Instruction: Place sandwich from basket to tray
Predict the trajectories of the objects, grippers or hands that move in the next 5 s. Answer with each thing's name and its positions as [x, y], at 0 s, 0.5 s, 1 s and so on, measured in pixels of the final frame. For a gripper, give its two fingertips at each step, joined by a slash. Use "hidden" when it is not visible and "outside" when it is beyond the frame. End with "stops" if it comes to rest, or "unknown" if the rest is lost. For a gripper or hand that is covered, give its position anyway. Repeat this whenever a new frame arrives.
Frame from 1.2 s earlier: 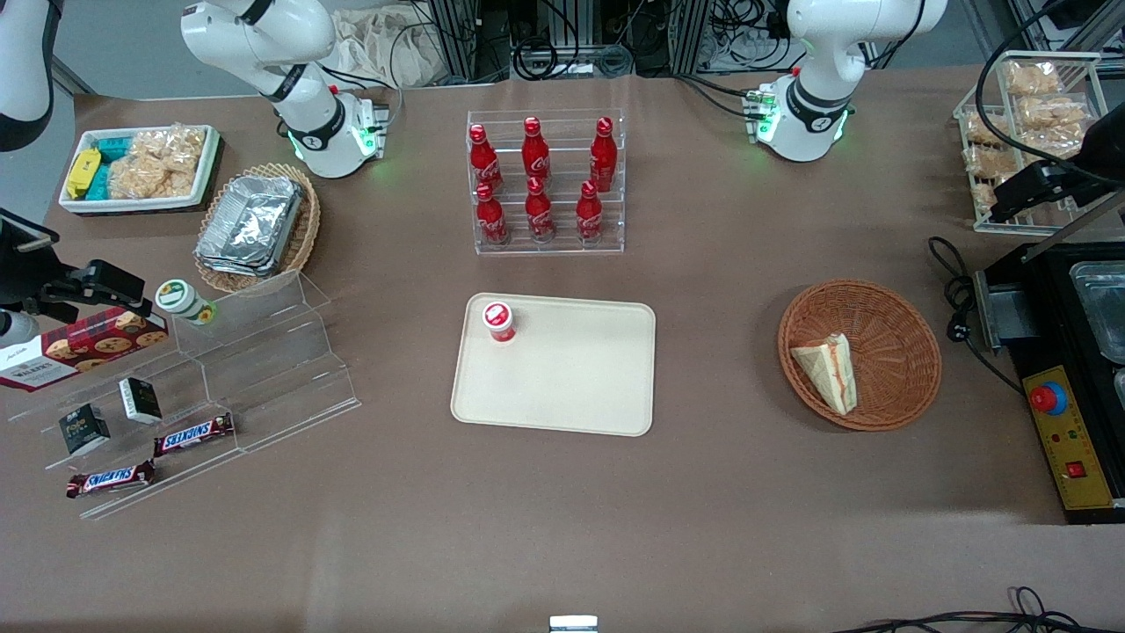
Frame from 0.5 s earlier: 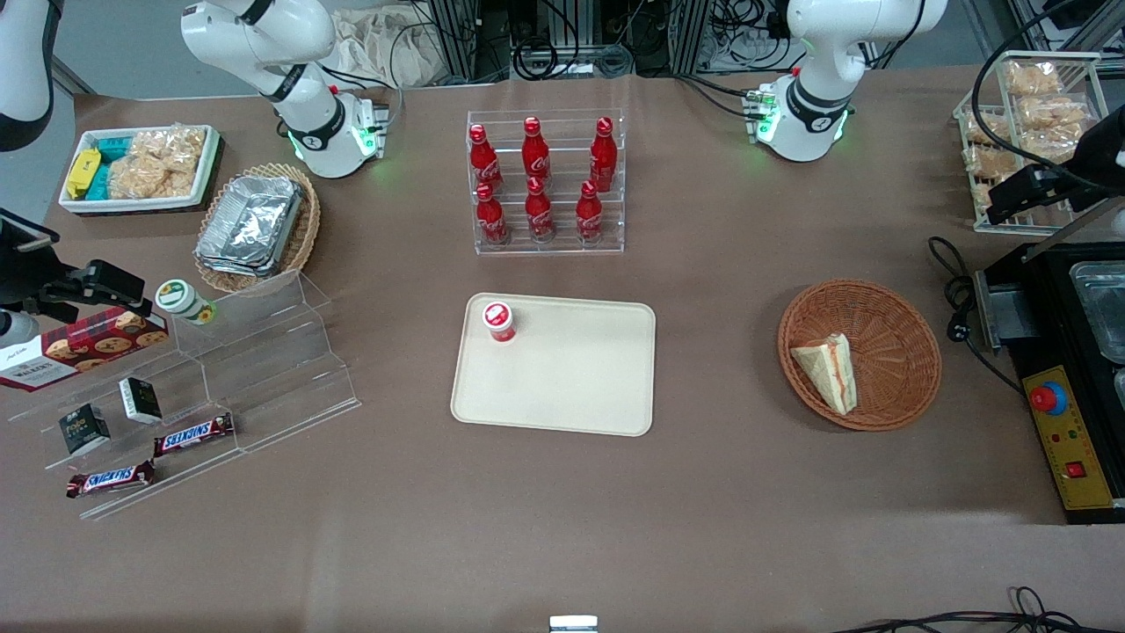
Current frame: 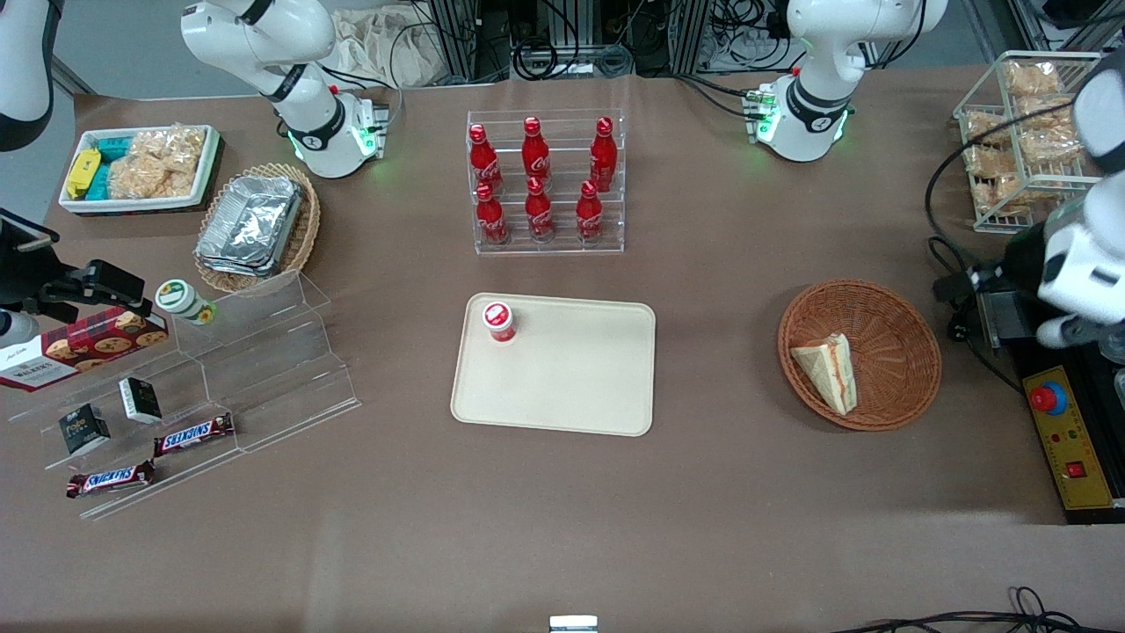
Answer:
wrapped triangular sandwich: [830, 371] [830, 371] [830, 371] [830, 371] [830, 371] [848, 370] [864, 338] [814, 317] [718, 333] [656, 343] hidden
gripper: [943, 302]/[1004, 284] [866, 371]/[916, 348] [837, 376]/[881, 356] [824, 380]/[865, 360] [820, 382]/[845, 369] [841, 384]/[853, 378] [863, 351]/[879, 346] [819, 293]/[838, 290] [699, 288]/[717, 285] [627, 357]/[642, 355] [614, 371]/[627, 369]

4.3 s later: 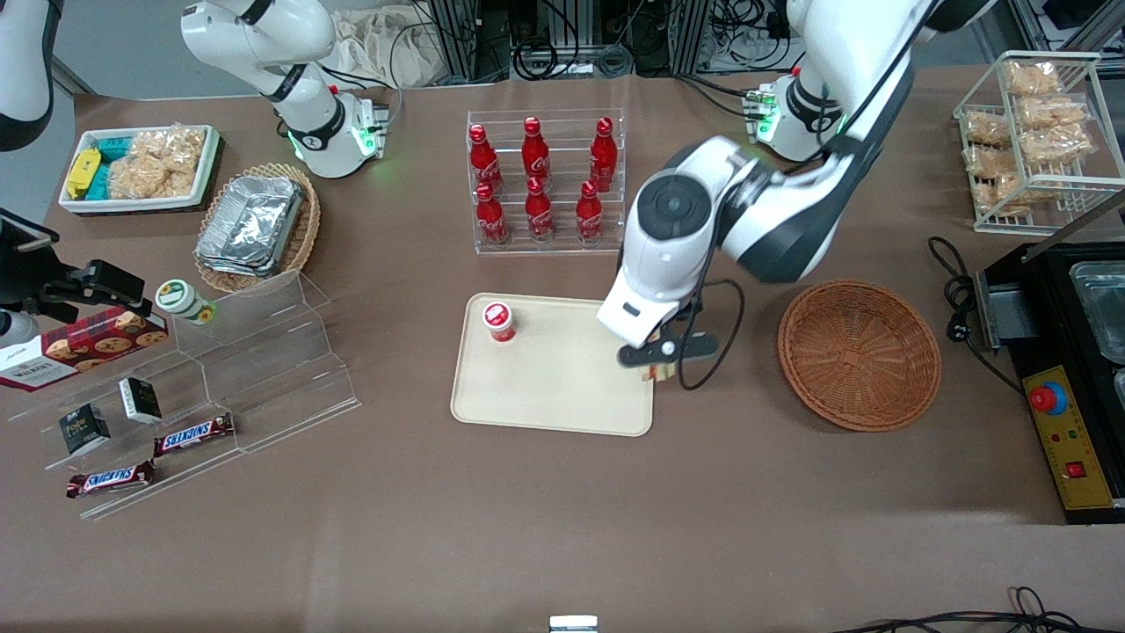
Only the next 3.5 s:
wrapped triangular sandwich: [656, 343] hidden hidden hidden [621, 369] stops
gripper: [643, 338]/[658, 335] [616, 372]/[629, 370] [615, 371]/[631, 370] [597, 389]/[645, 378] [690, 379]/[745, 350] [832, 376]/[891, 346] [949, 353]/[1016, 332] [991, 300]/[1065, 290]

